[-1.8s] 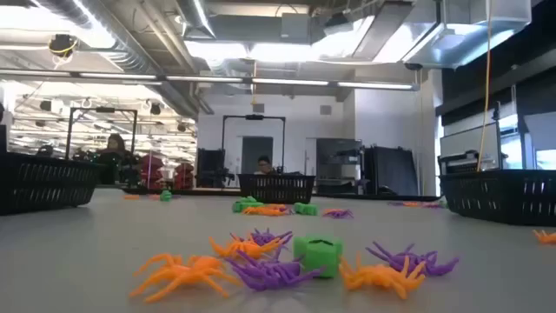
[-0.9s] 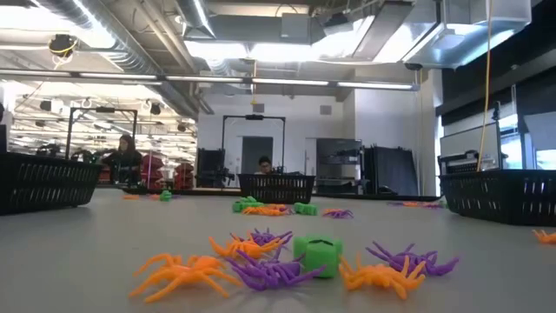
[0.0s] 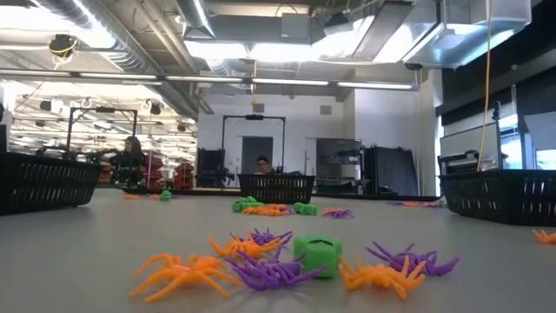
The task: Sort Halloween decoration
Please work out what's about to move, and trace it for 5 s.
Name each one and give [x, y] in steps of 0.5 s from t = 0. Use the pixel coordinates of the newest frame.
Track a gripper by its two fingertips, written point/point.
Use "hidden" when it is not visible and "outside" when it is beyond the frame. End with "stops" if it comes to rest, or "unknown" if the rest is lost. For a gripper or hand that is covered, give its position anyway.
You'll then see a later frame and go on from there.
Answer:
robot's left gripper: outside outside outside outside outside outside [172, 34]/[172, 32] [177, 128]/[183, 124] [170, 171]/[184, 168] [163, 187]/[180, 186] [161, 192]/[178, 192]

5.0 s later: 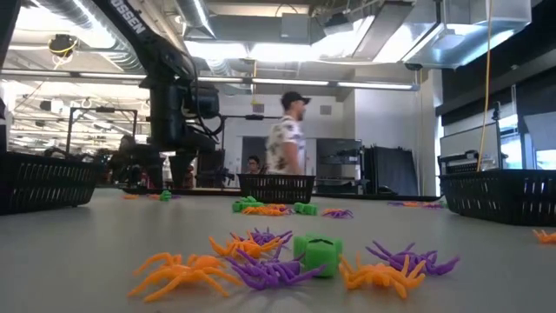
green toy figure: [165, 196] [165, 196] [163, 196] [162, 196] [161, 196] [161, 196] [162, 196] [163, 197] [191, 161] [249, 105] [270, 121]
robot's left gripper: [161, 192]/[178, 192] [161, 203]/[176, 204] [171, 202]/[172, 202] [166, 187]/[169, 187] [159, 184]/[170, 183] [161, 184]/[176, 183] [156, 205]/[174, 202] [154, 205]/[166, 204] [177, 188]/[177, 188] [266, 84]/[267, 83] [284, 116]/[284, 115]

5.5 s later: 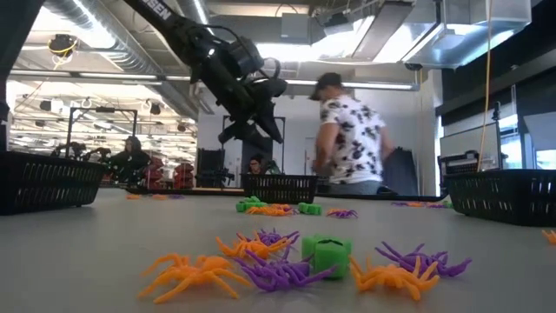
robot's left gripper: [271, 149]/[281, 142] [277, 80]/[283, 69] [263, 36]/[269, 21] outside outside outside outside outside outside [238, 9]/outside [239, 7]/outside
robot's right gripper: outside outside outside outside outside outside [418, 37]/[418, 37] [436, 107]/[436, 107] [406, 127]/[414, 130] [405, 158]/[414, 159] [403, 186]/[413, 187]

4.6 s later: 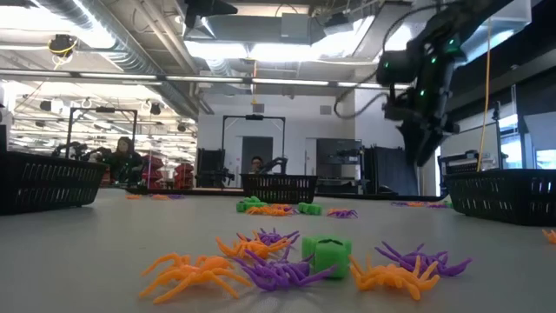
orange toy spider: [416, 204] [416, 204] [415, 203] [415, 184] [437, 121] [472, 116] [505, 165] [539, 215] stops
robot's right gripper: [408, 167]/[417, 168] [402, 190]/[412, 191] [407, 206]/[414, 206] [409, 195]/[410, 195] [430, 107]/[430, 107] [503, 88]/[502, 91] [496, 99]/[493, 110] [435, 144]/[444, 145] [443, 198]/[453, 197] [448, 214]/[457, 213] [449, 213]/[449, 213]

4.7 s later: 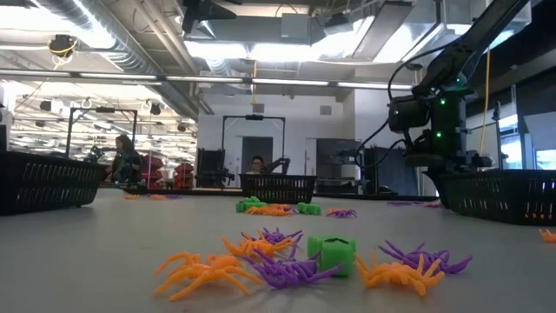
green toy figure: hidden hidden hidden [442, 203] [440, 203] [430, 167] [348, 127] [299, 103] hidden hidden hidden
robot's left gripper: [236, 14]/[241, 2] [236, 14]/[241, 2] [235, 16]/[240, 5] [235, 16]/[241, 4] [236, 15]/[241, 3] [236, 15]/[241, 3] [236, 16]/[241, 4] [236, 16]/[241, 4] [216, 51]/[223, 42] [168, 139]/[178, 137] [151, 172]/[161, 171]
robot's right gripper: [447, 214]/[453, 213] [448, 206]/[448, 206] [441, 176]/[442, 176] [432, 202]/[444, 202] [437, 209]/[440, 208] [416, 164]/[418, 165] [317, 82]/[319, 85] [295, 108]/[299, 114] [298, 80]/[307, 94] [315, 43]/[322, 56] [323, 52]/[331, 64]

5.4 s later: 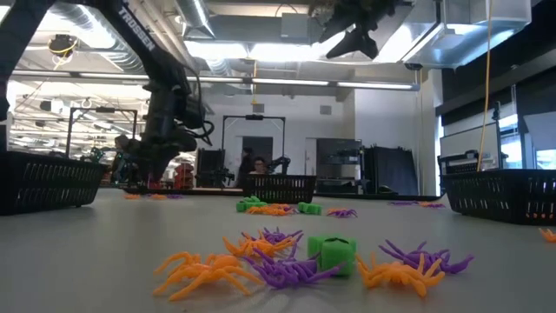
purple toy spider: [146, 196] [146, 196] [148, 191] [151, 186] [153, 182] [112, 107] [78, 114] [46, 141] hidden hidden hidden
robot's left gripper: [145, 181]/[156, 181] [144, 192]/[155, 193] [144, 198]/[155, 199] [151, 199]/[155, 199] [160, 180]/[160, 180] [117, 106]/[117, 106] [56, 74]/[57, 74] [38, 138]/[42, 132] [56, 167]/[63, 166] [130, 129]/[136, 125] [165, 151]/[172, 148]
robot's right gripper: [320, 42]/[326, 56] [319, 42]/[326, 56] [319, 42]/[326, 56] [319, 42]/[327, 56] [319, 42]/[326, 56] [319, 42]/[325, 55] [314, 36]/[320, 50] [314, 35]/[320, 50] [314, 35]/[320, 50] [313, 34]/[319, 48] [309, 28]/[315, 43]

